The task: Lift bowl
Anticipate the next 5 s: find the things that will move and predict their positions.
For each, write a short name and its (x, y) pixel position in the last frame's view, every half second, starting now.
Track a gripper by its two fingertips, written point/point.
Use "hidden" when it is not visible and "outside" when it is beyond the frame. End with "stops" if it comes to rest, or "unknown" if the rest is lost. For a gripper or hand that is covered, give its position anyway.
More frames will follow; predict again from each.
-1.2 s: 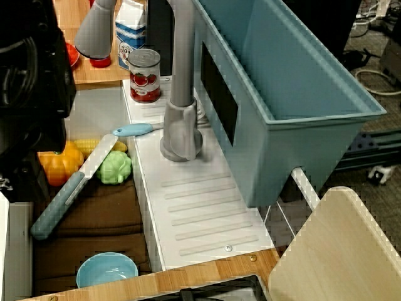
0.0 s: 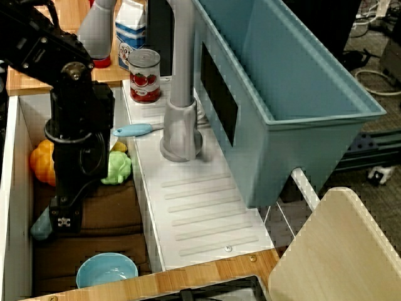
light blue bowl: (107, 278) (107, 278) (107, 278) (107, 278) (107, 278) (107, 278) (108, 279) (110, 280) (110, 282) (108, 279) (96, 278)
black robot gripper: (68, 233)/(70, 203) (80, 247)/(78, 215) (92, 255)/(84, 223) (97, 263)/(85, 232) (96, 275)/(82, 245) (96, 283)/(81, 253) (108, 284)/(90, 257) (117, 283)/(101, 259) (110, 282)/(101, 265) (105, 277)/(100, 269) (92, 274)/(88, 268)

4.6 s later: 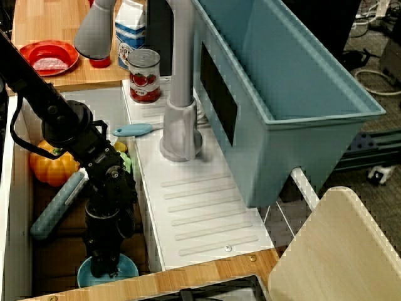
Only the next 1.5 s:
light blue bowl: (108, 278) (97, 275) (99, 261) (101, 246)
black robot gripper: (104, 277)/(100, 270) (93, 271)/(89, 265) (95, 255)/(92, 248) (98, 238)/(95, 232)

